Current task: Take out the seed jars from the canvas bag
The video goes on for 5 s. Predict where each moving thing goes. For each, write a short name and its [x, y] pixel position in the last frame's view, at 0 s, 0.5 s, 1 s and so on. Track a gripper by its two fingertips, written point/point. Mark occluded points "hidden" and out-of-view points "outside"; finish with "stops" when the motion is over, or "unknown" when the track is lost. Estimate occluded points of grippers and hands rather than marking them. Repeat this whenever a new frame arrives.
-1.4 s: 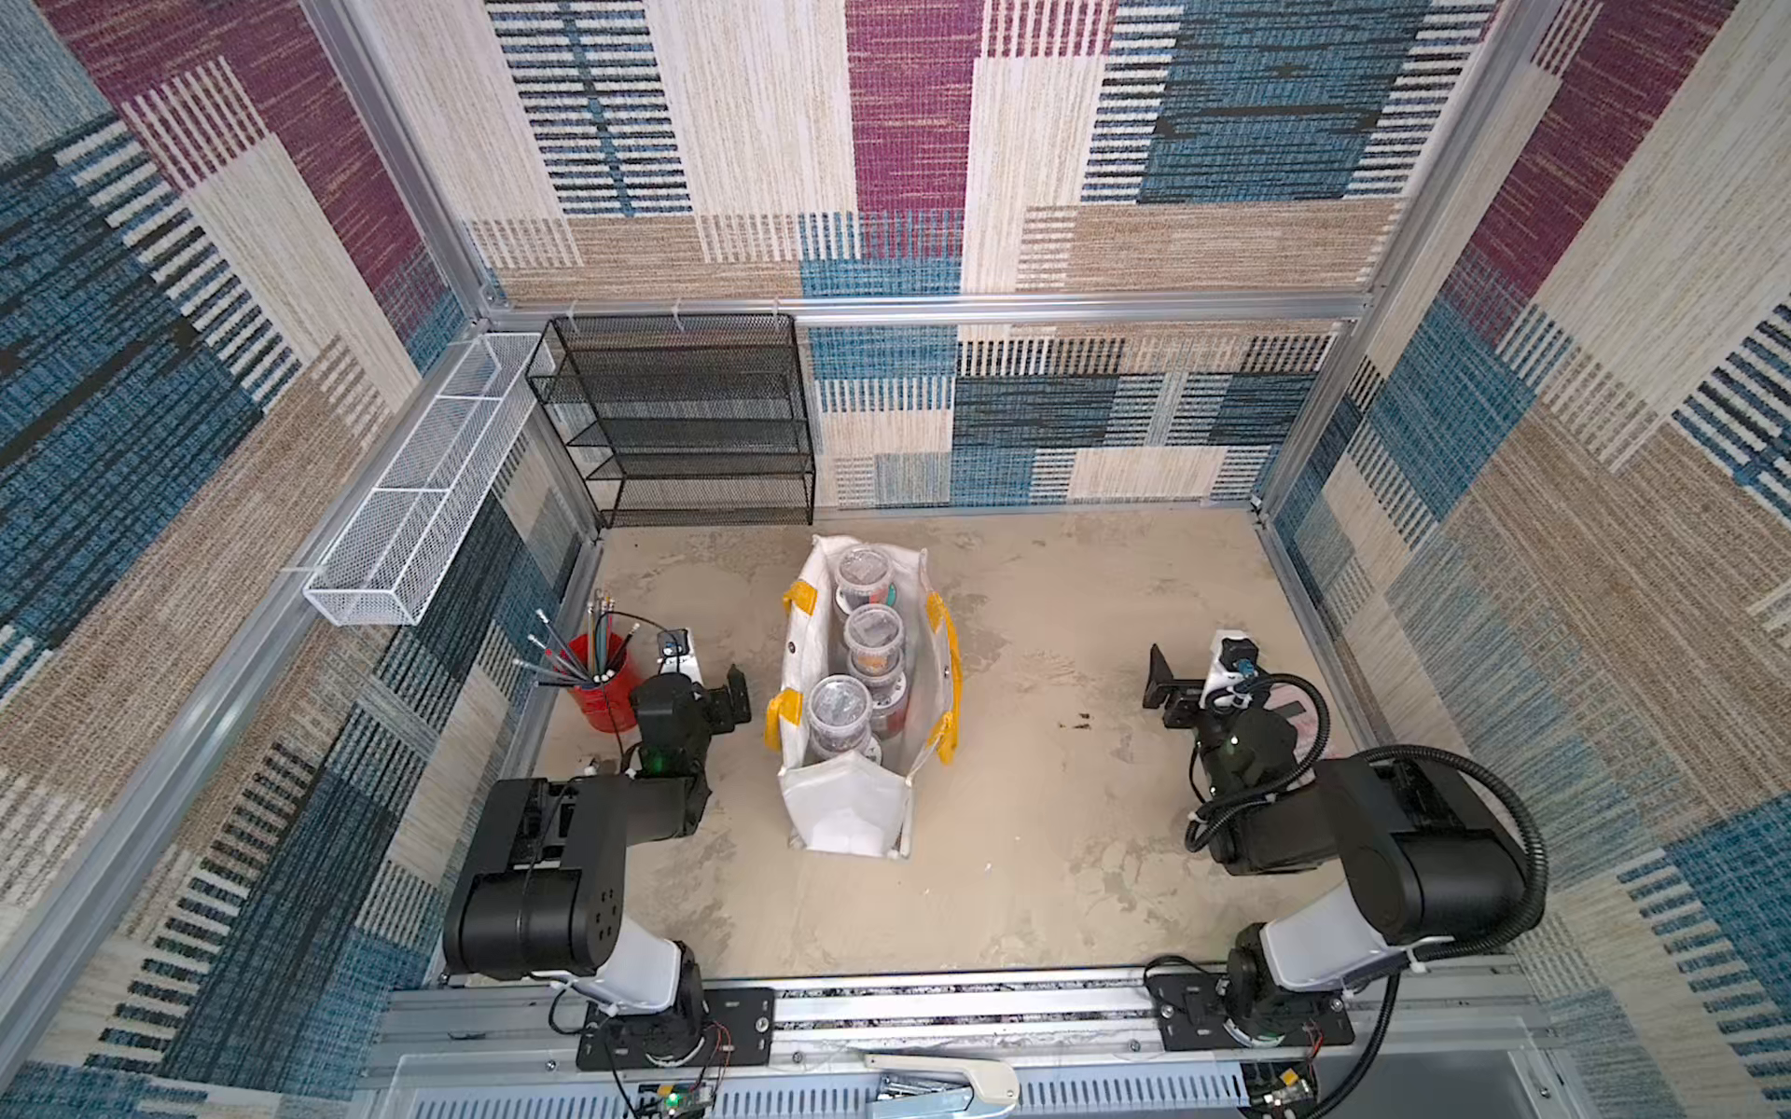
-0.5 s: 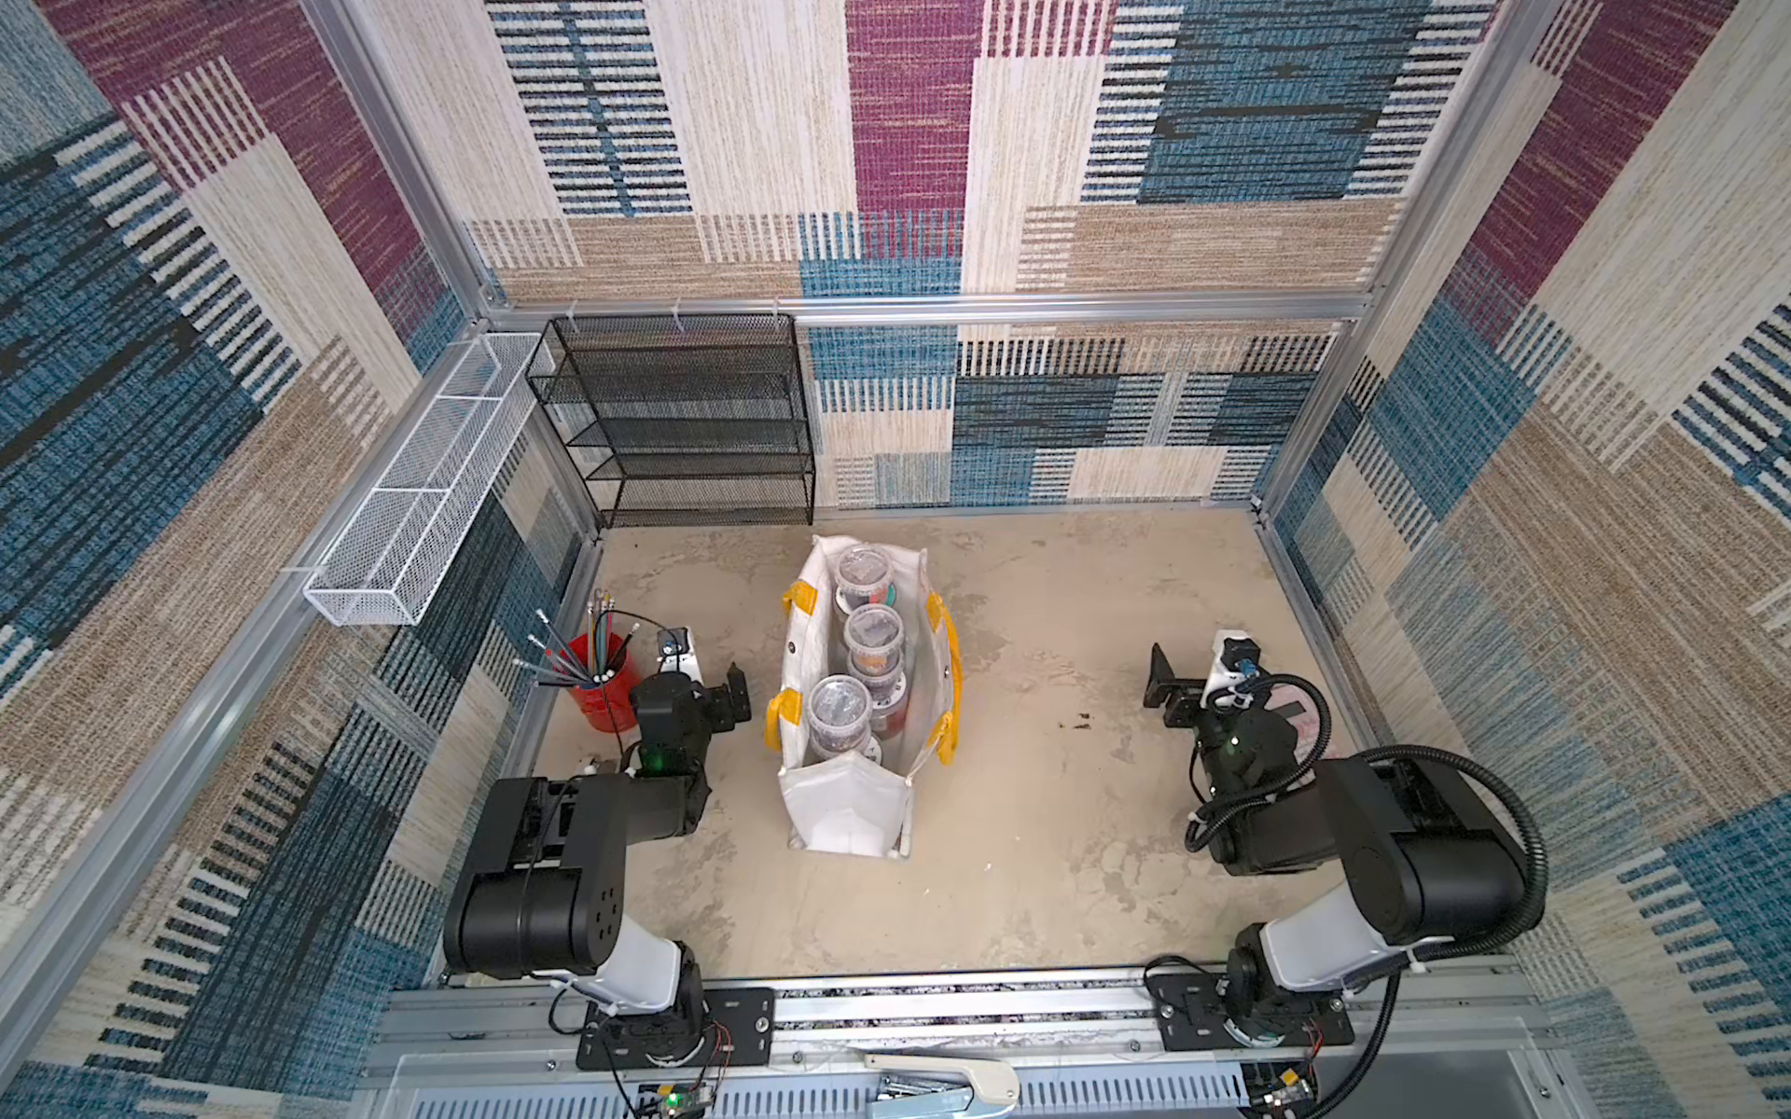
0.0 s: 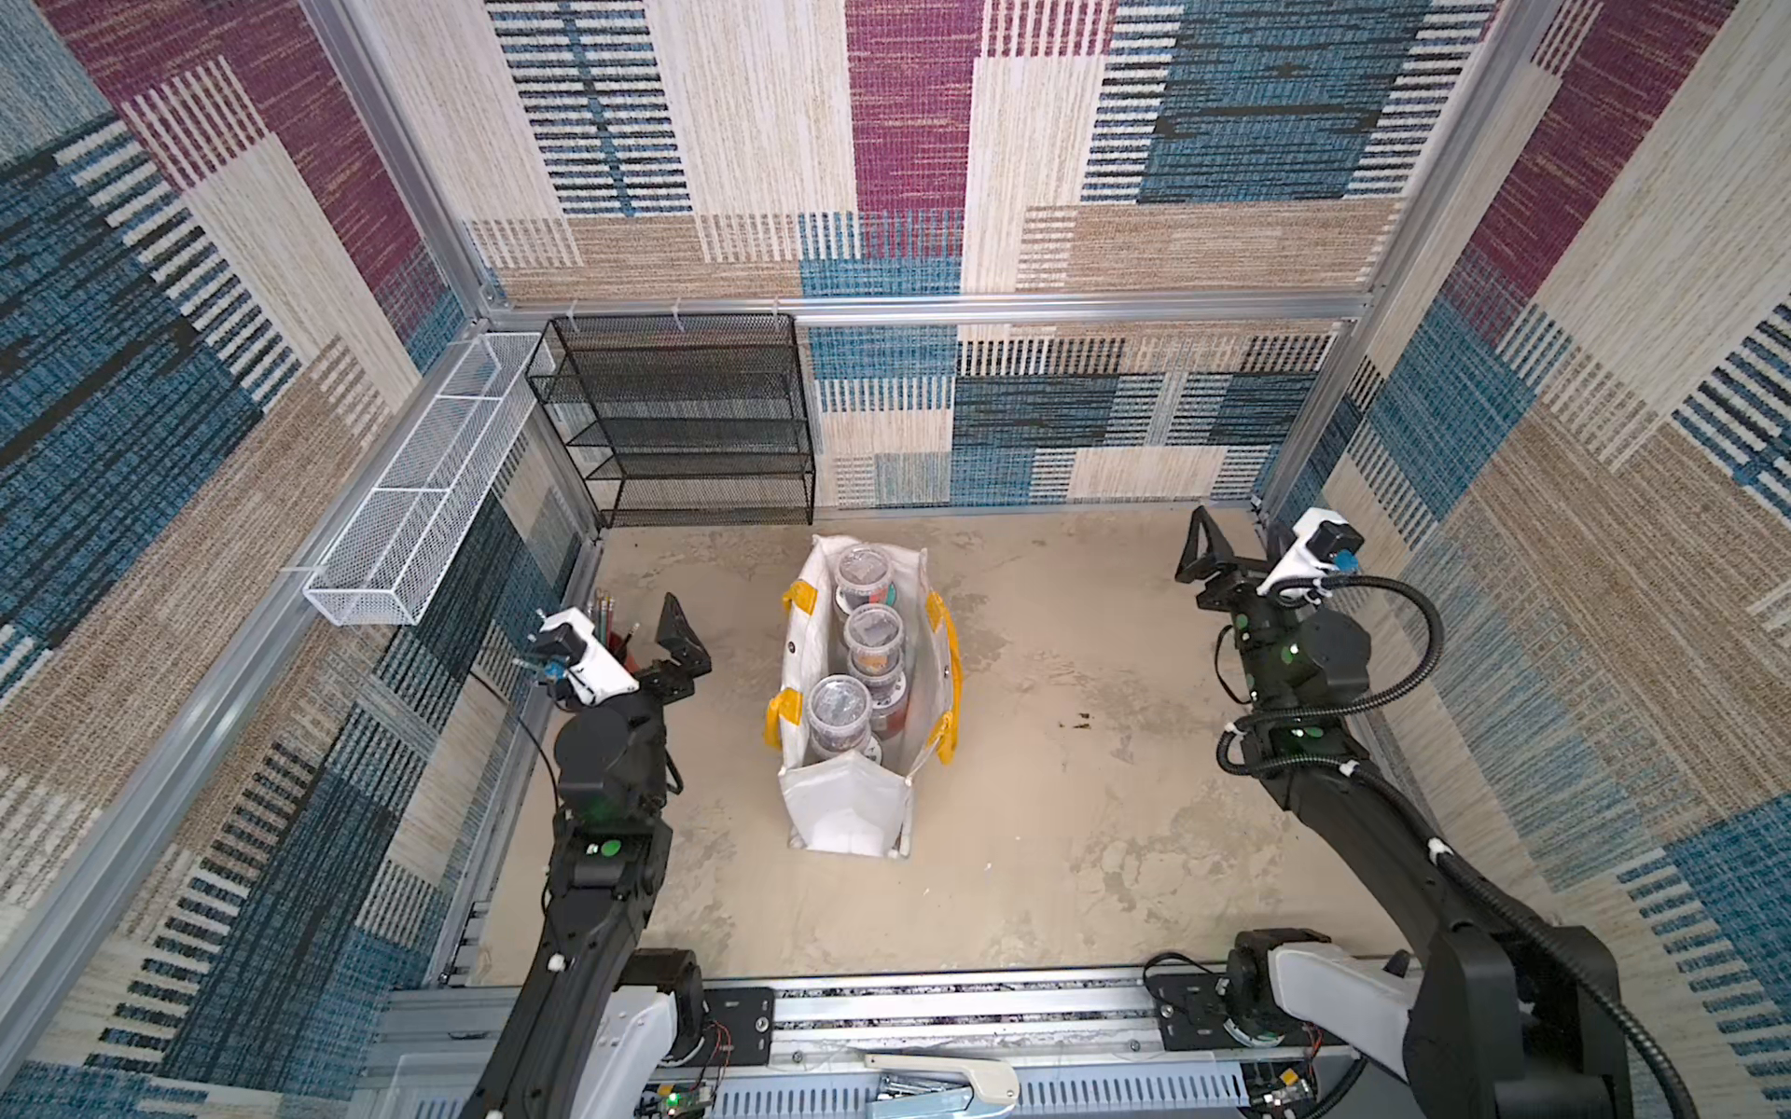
robot's left gripper: [596, 630]/[671, 601] [646, 606]/[702, 584] [762, 645]/[800, 632] [784, 667]/[802, 664] [792, 664]/[793, 664] stops
robot's right gripper: [1199, 513]/[1271, 526] [1093, 481]/[1151, 496] [950, 478]/[1015, 469] [900, 503]/[967, 485] [834, 548]/[897, 521] [828, 573]/[890, 545] [833, 586]/[891, 559] [832, 584]/[885, 560] [842, 561]/[880, 545] [921, 490]/[969, 475] [1014, 530]/[1056, 524]

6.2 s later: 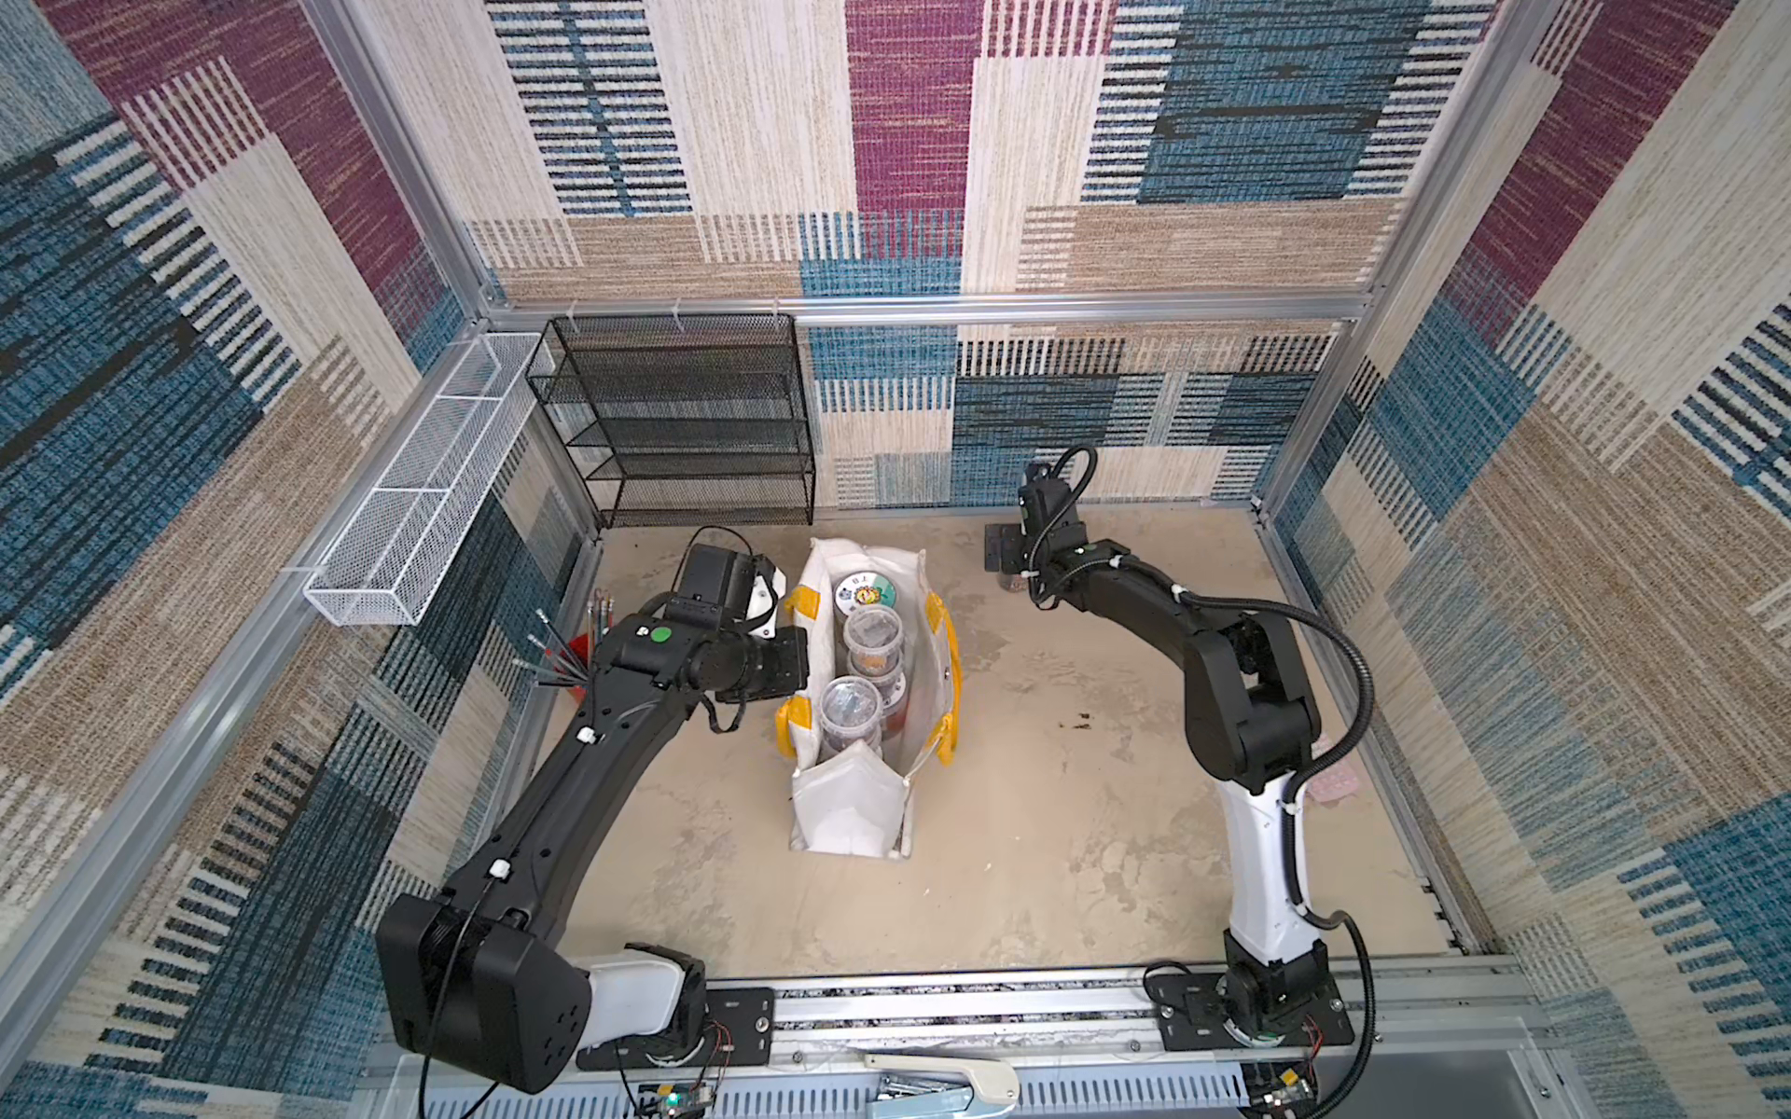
robot's right gripper: [992, 540]/[1054, 538] [970, 495]/[1039, 487] [871, 539]/[934, 519] [817, 631]/[875, 600] [840, 631]/[898, 603] [841, 638]/[897, 611] [851, 630]/[889, 612] [870, 524]/[920, 507] [1067, 552]/[1115, 546] stops

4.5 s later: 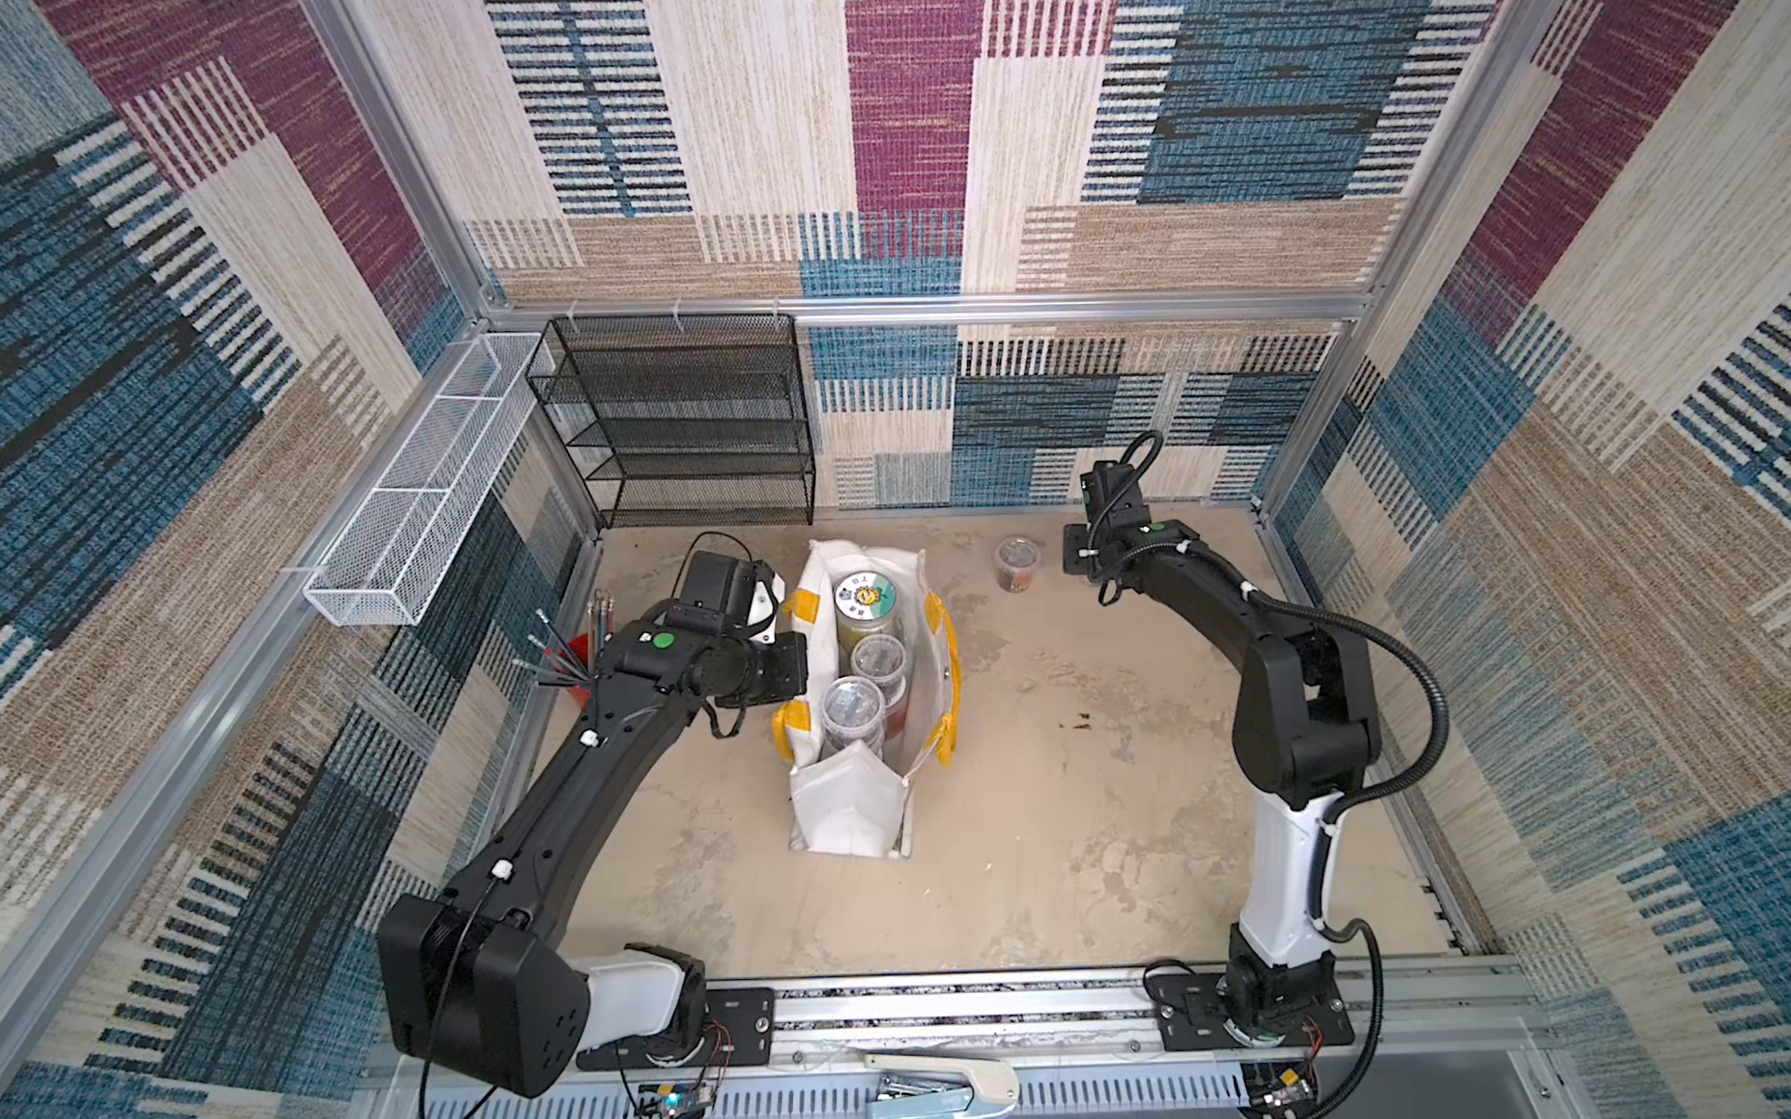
robot's right gripper: [1077, 547]/[1118, 546] [1068, 552]/[1107, 554] [1065, 557]/[1103, 560] [1064, 517]/[1127, 525] [1045, 562]/[1110, 563] [868, 646]/[930, 613] [827, 698]/[888, 662] [824, 719]/[884, 681] [827, 722]/[883, 688] [830, 701]/[874, 674] [911, 568]/[962, 550]

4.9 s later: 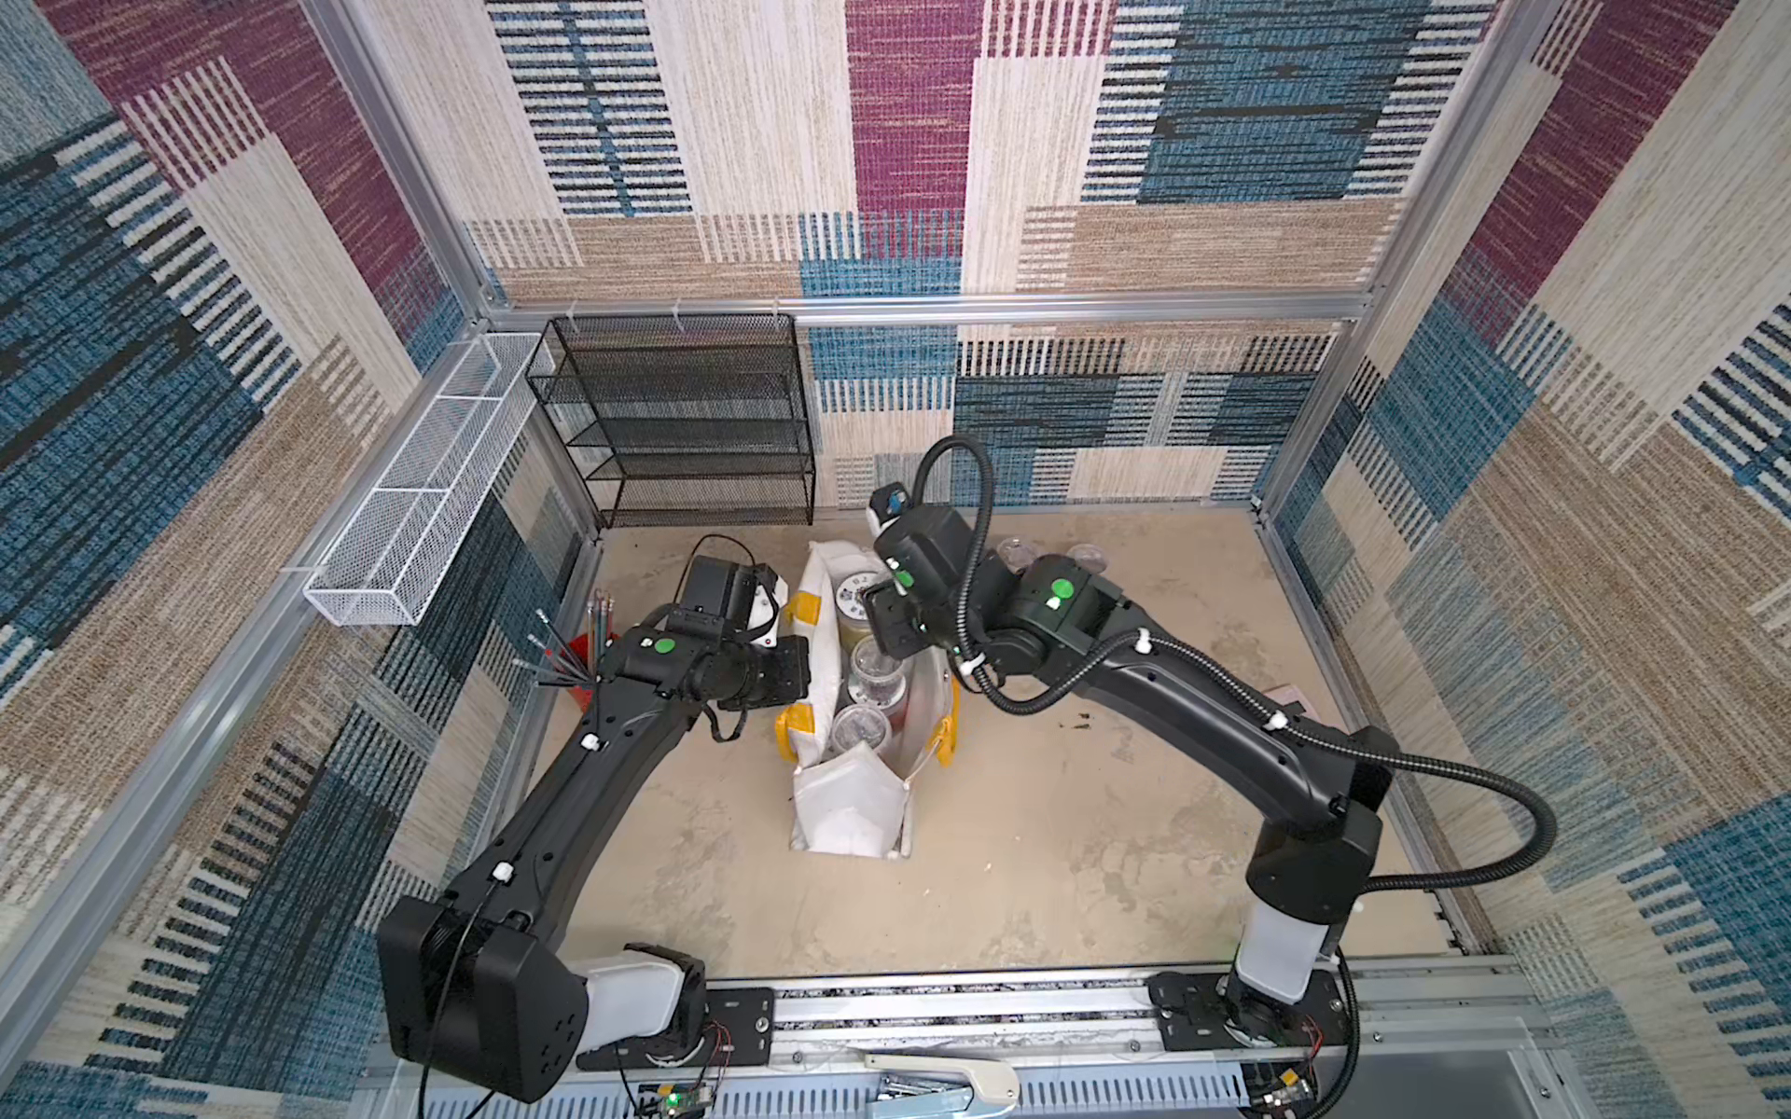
robot's right gripper: [870, 604]/[920, 581] [1095, 565]/[1146, 562] [1153, 564]/[1198, 571] [1150, 560]/[1193, 567] [1142, 558]/[1182, 565] [1135, 562]/[1173, 570] [1130, 520]/[1195, 533] [968, 486]/[1040, 479] [821, 589]/[887, 560] [824, 630]/[888, 600] [830, 610]/[896, 583]

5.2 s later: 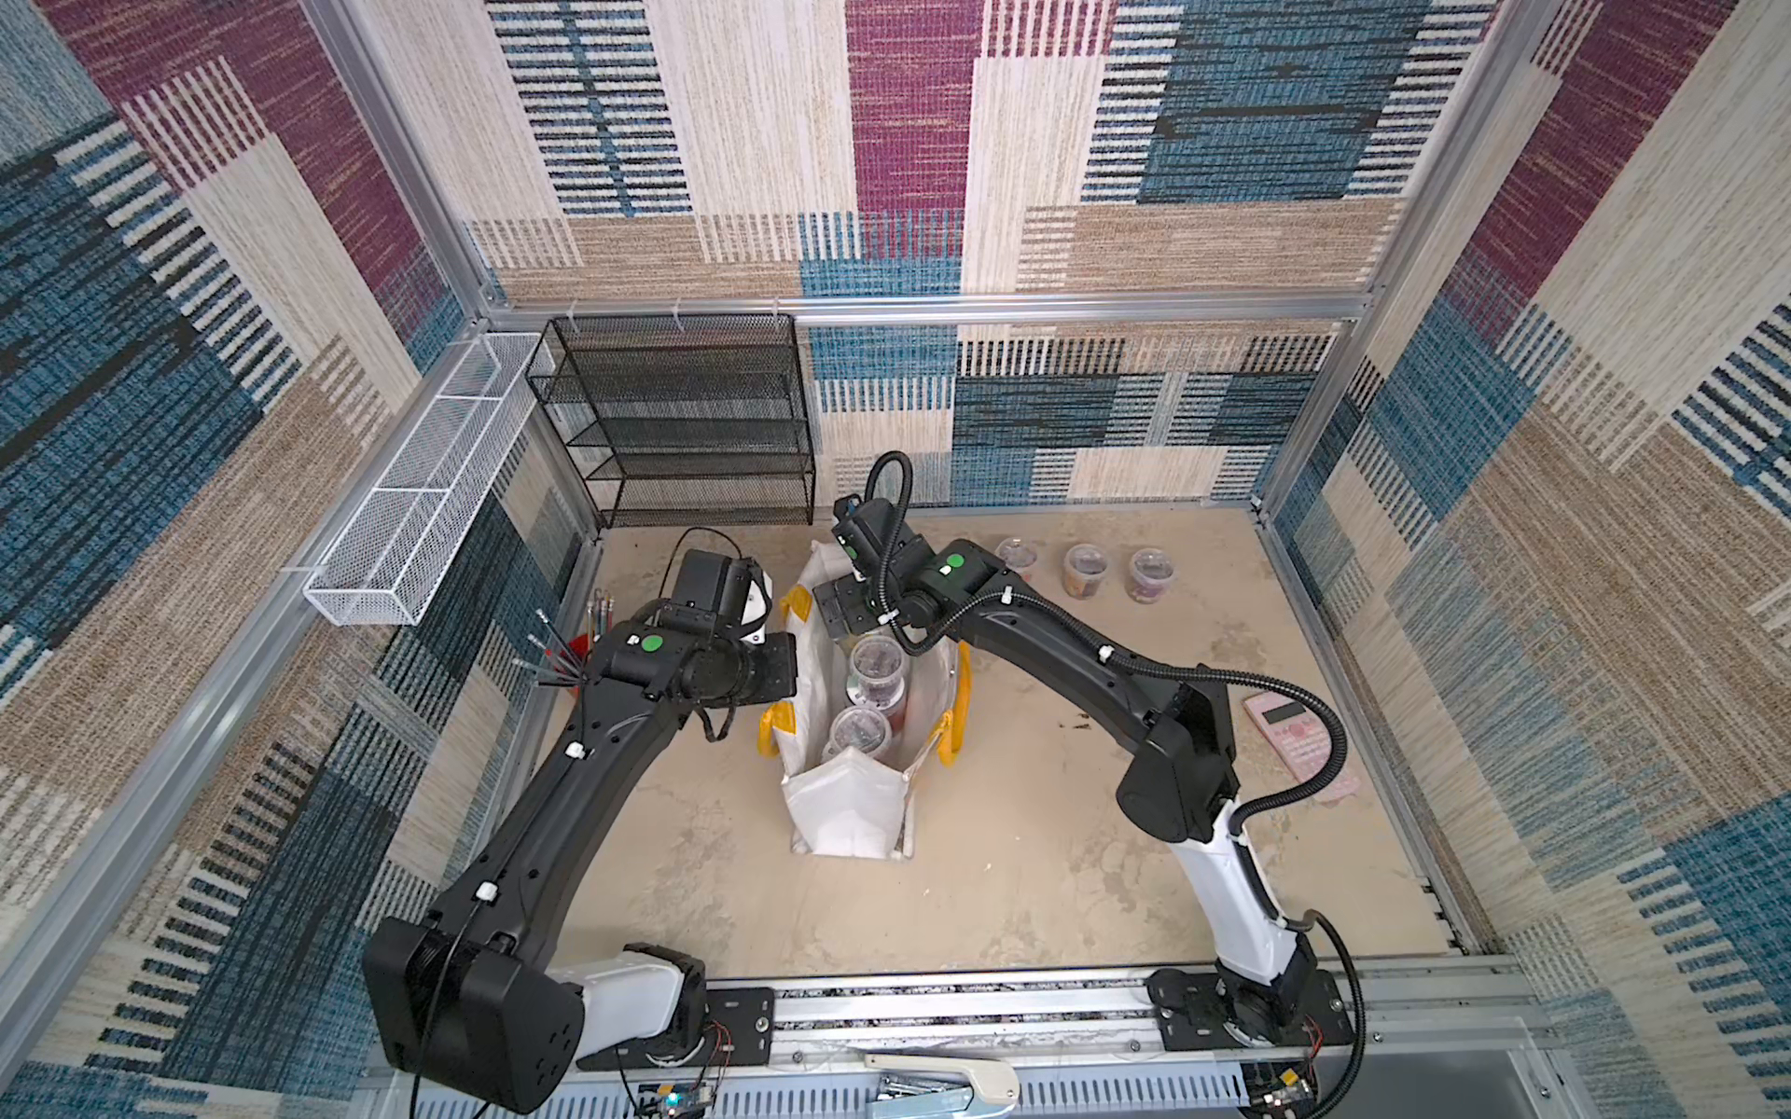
yellow seed jar with printed lid: hidden hidden hidden hidden hidden hidden hidden [1077, 615] [1033, 613] stops
robot's right gripper: [828, 605]/[895, 578] [829, 612]/[893, 585] [833, 614]/[890, 589] [837, 601]/[889, 580] [832, 547]/[890, 525] [884, 484]/[953, 464] [1077, 515]/[1148, 510] [1055, 592]/[1114, 592] [1018, 590]/[1073, 590] [1012, 597]/[1065, 597] [1001, 596]/[1053, 596]

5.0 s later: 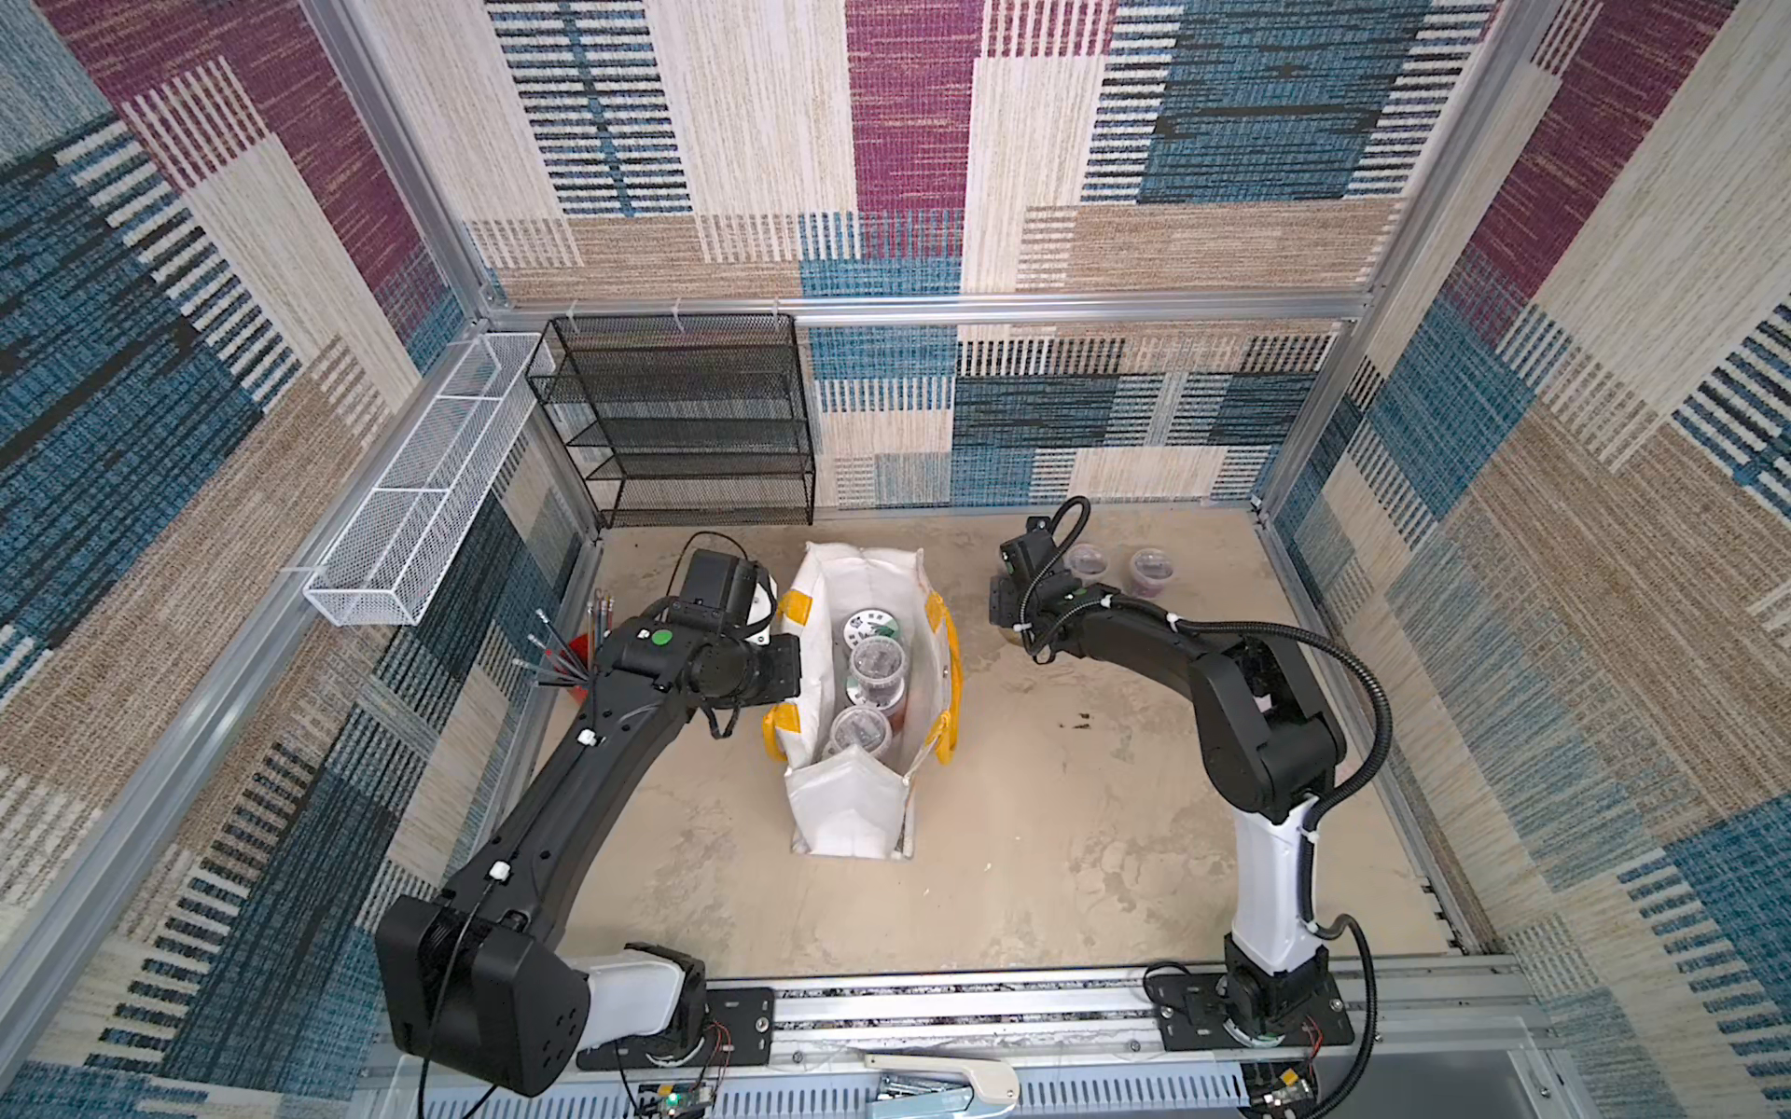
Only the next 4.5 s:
robot's right gripper: [1001, 596]/[1053, 596] [999, 570]/[1065, 573] [966, 501]/[1038, 494] [839, 663]/[905, 632] [842, 679]/[907, 650] [851, 665]/[916, 639] [847, 675]/[906, 651] [848, 672]/[899, 653] [846, 644]/[888, 629] [865, 549]/[914, 533]

